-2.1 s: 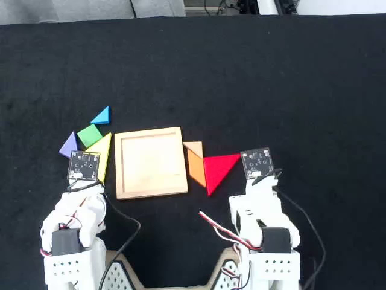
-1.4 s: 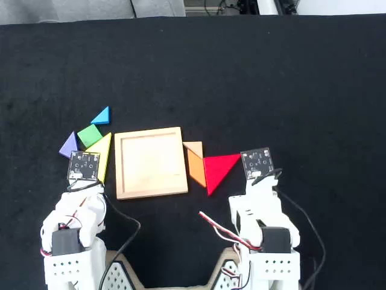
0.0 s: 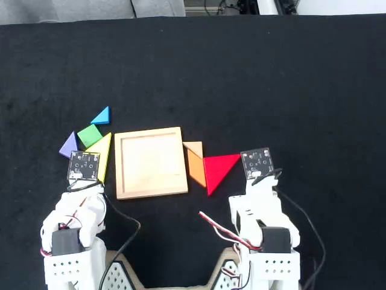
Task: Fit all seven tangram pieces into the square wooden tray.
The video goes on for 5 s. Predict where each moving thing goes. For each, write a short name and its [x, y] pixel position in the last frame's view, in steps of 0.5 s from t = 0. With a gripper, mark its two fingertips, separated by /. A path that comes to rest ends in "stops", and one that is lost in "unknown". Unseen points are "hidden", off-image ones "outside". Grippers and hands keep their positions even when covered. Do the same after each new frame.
left gripper: [86, 181]/[92, 181] [86, 181]/[92, 181] [86, 181]/[92, 181] [86, 181]/[92, 181] [86, 181]/[92, 181] [86, 181]/[92, 181] [93, 181]/[98, 181] [89, 173]/[94, 173] [88, 162]/[93, 163] [83, 161]/[88, 162] [81, 161]/[87, 162]
right gripper: [256, 180]/[250, 181] [256, 180]/[250, 181] [256, 180]/[250, 181] [256, 180]/[250, 181] [256, 180]/[250, 181] [256, 180]/[250, 181] [256, 180]/[250, 181] [255, 171]/[250, 172] [251, 161]/[246, 163] [246, 150]/[240, 151] [238, 139]/[231, 142]

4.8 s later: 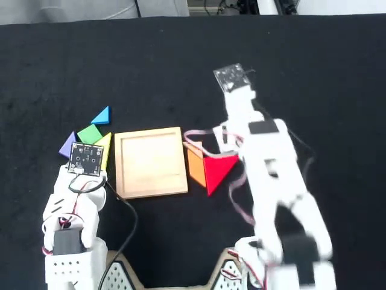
red triangle: [218, 170] [218, 170] [221, 178] stops
left gripper: [81, 161]/[87, 162] [81, 161]/[87, 162] [81, 161]/[87, 162] [81, 161]/[87, 162] [71, 163]/[76, 163] [60, 166]/[66, 165] stops
right gripper: [239, 134]/[232, 137] [238, 147]/[230, 150] [247, 165]/[239, 167] [241, 171]/[232, 181] [230, 171]/[224, 188] [221, 169]/[218, 192] [221, 169]/[219, 192] [221, 168]/[220, 193] [219, 166]/[220, 191] stops

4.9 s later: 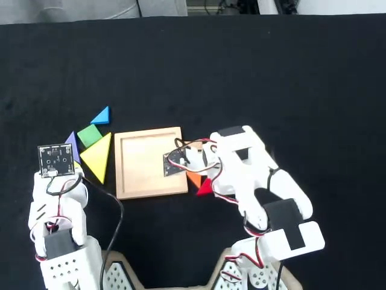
red triangle: [220, 180] [220, 178] [221, 181] [222, 183] [214, 174] [180, 165] [158, 165] [151, 168] [147, 171] [149, 174] [149, 175]
right gripper: [218, 165]/[220, 190] [217, 163]/[220, 188] [218, 165]/[221, 190] [219, 167]/[223, 191] [213, 159]/[213, 185] [181, 151]/[181, 178] [158, 151]/[159, 177] [150, 153]/[152, 179] [146, 156]/[149, 181] [146, 159]/[149, 184] [150, 155]/[149, 176]

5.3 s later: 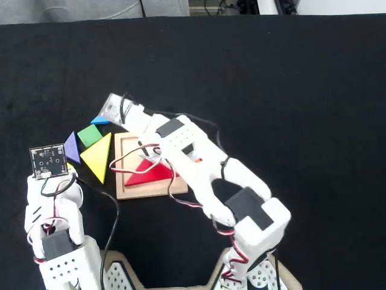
right gripper: [156, 149]/[149, 161] [154, 152]/[147, 163] [156, 154]/[149, 165] [157, 156]/[151, 167] [157, 160]/[151, 171] [158, 165]/[154, 176] [161, 156]/[156, 168] [159, 157]/[153, 168] [161, 155]/[155, 166] [169, 148]/[161, 157] [174, 144]/[166, 153]

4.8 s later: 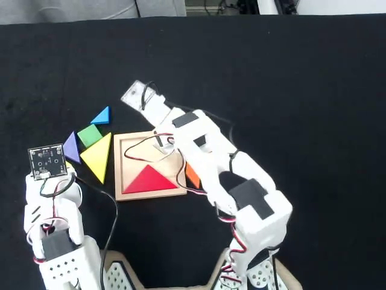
left gripper: [54, 167]/[59, 167] [54, 167]/[59, 167] [54, 167]/[59, 167] [54, 167]/[59, 167] [63, 166]/[69, 166] [73, 164]/[79, 165] [79, 163]/[90, 163] [81, 161]/[102, 161] [84, 159]/[110, 160] stops
right gripper: [173, 145]/[165, 154] [175, 142]/[167, 151] [177, 139]/[169, 148] [179, 137]/[171, 144] [199, 142]/[190, 148] [219, 148]/[209, 152] [231, 151]/[221, 154] stops

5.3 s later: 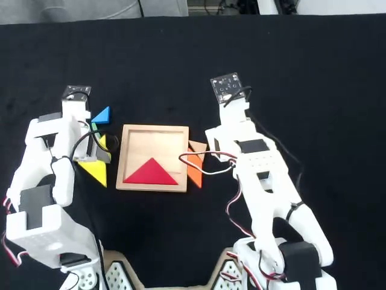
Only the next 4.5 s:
left gripper: [84, 159]/[110, 162] [76, 159]/[102, 159] [81, 164]/[112, 162] [81, 162]/[111, 161] [77, 163]/[106, 162] [83, 162]/[113, 162] [84, 162]/[111, 166] [84, 159]/[110, 164] [83, 156]/[104, 169] [83, 152]/[100, 168]

